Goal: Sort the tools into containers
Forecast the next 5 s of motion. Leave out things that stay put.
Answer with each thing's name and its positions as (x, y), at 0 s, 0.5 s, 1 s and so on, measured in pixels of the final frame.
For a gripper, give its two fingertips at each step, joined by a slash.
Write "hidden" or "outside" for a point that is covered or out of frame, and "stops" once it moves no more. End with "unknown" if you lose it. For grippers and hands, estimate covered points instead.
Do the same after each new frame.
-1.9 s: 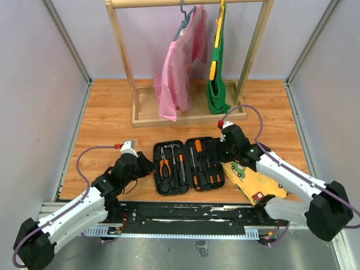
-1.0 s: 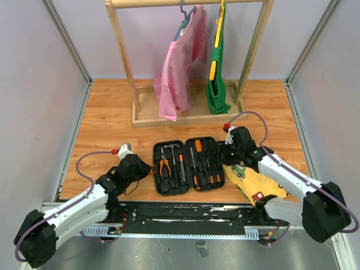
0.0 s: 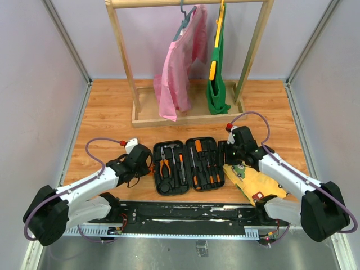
black tool case: (189, 166) (189, 166) (189, 166) (188, 165) (186, 164) (183, 163) (178, 163) (174, 164) (185, 165) (191, 165) (192, 165)
robot's right gripper: (215, 162)/(225, 161) (217, 160)/(227, 160) (212, 158)/(220, 159) (209, 159)/(217, 160) (208, 155)/(215, 155) (202, 152)/(209, 151) (187, 151)/(193, 148) (169, 150)/(175, 148) (171, 144)/(177, 141) (209, 144)/(221, 143) (216, 154)/(226, 156)

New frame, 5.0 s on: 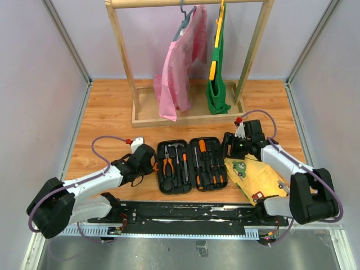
black tool case: (192, 165) (191, 164) (187, 162) (181, 161) (176, 162) (175, 163) (174, 163) (172, 165) stops
robot's left gripper: (151, 168)/(151, 168) (152, 167)/(152, 167) (153, 167)/(153, 167) (153, 166)/(153, 166) (153, 166)/(153, 166) (146, 172)/(146, 171) (145, 173)/(146, 172) (145, 172)/(146, 172) (142, 168)/(148, 165) (139, 175)/(153, 166) (145, 175)/(157, 167)
robot's right gripper: (216, 154)/(226, 156) (212, 158)/(220, 160) (207, 148)/(214, 148) (192, 146)/(198, 144) (176, 149)/(182, 146) (173, 149)/(179, 146) (164, 151)/(170, 148) (171, 147)/(180, 143) (175, 158)/(186, 153) (176, 161)/(187, 155) (176, 162)/(187, 156)

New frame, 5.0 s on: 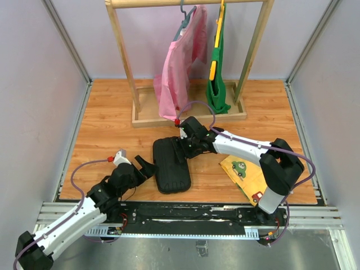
robot's left gripper: (145, 175)/(157, 166) (147, 175)/(159, 166) (148, 172)/(159, 163) (147, 174)/(159, 166) (149, 173)/(161, 165) (149, 173)/(160, 166) (149, 171)/(159, 166) (149, 170)/(158, 165) (149, 170)/(158, 165) (149, 169)/(157, 165) (154, 165)/(160, 162)

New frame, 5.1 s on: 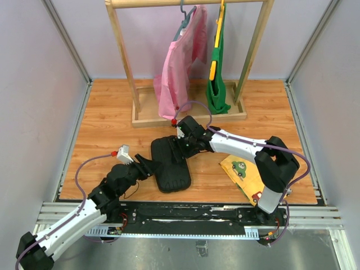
black tool case: (171, 164) (171, 164) (170, 164) (171, 164) (171, 164) (171, 164) (171, 164) (170, 164) (171, 163) (179, 160) (187, 156)
robot's left gripper: (155, 165)/(161, 162) (151, 163)/(159, 159) (144, 172)/(157, 164) (146, 172)/(159, 164) (147, 170)/(156, 165) (147, 168)/(153, 165) (153, 164)/(156, 162) (152, 164)/(156, 162) (150, 167)/(158, 163) (150, 167)/(158, 162) (149, 170)/(159, 166)
robot's right gripper: (172, 162)/(184, 157) (172, 162)/(183, 157) (172, 163)/(183, 157) (172, 163)/(183, 157) (172, 162)/(184, 157) (172, 162)/(184, 157) (172, 162)/(183, 157) (171, 162)/(183, 157) (175, 160)/(187, 154) (183, 156)/(195, 151) (196, 152)/(208, 147)

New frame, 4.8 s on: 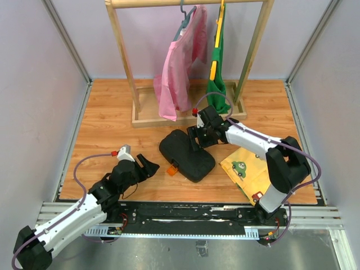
robot's left gripper: (149, 170)/(158, 165) (154, 169)/(167, 169) (160, 168)/(176, 174) (164, 169)/(177, 176) (168, 169)/(176, 173) (169, 168)/(175, 172) (169, 168)/(175, 172) (171, 164)/(177, 168) (173, 163)/(179, 166) (175, 162)/(181, 165) (175, 160)/(185, 166)
robot's right gripper: (191, 150)/(204, 146) (200, 151)/(213, 145) (202, 156)/(215, 150) (201, 156)/(214, 150) (201, 156)/(213, 150) (203, 152)/(217, 147) (199, 159)/(211, 147) (191, 176)/(195, 157) (180, 182)/(182, 163) (174, 169)/(180, 152) (176, 166)/(182, 151)

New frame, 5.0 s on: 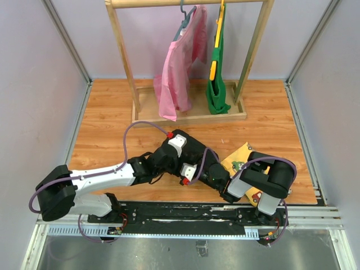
robot's left gripper: (175, 160)/(185, 166) (169, 157)/(182, 163) (157, 166)/(171, 166) (148, 167)/(161, 164) (153, 161)/(167, 158) (155, 150)/(169, 148) (151, 152)/(165, 148) (163, 160)/(178, 154) (169, 160)/(182, 155) (171, 161)/(184, 155) (172, 162)/(185, 156)
robot's right gripper: (176, 166)/(182, 151) (177, 165)/(184, 150) (181, 157)/(193, 142) (201, 147)/(215, 142) (198, 155)/(211, 152) (200, 166)/(211, 162) (205, 163)/(219, 159) (201, 163)/(214, 158) (200, 164)/(212, 160) stops

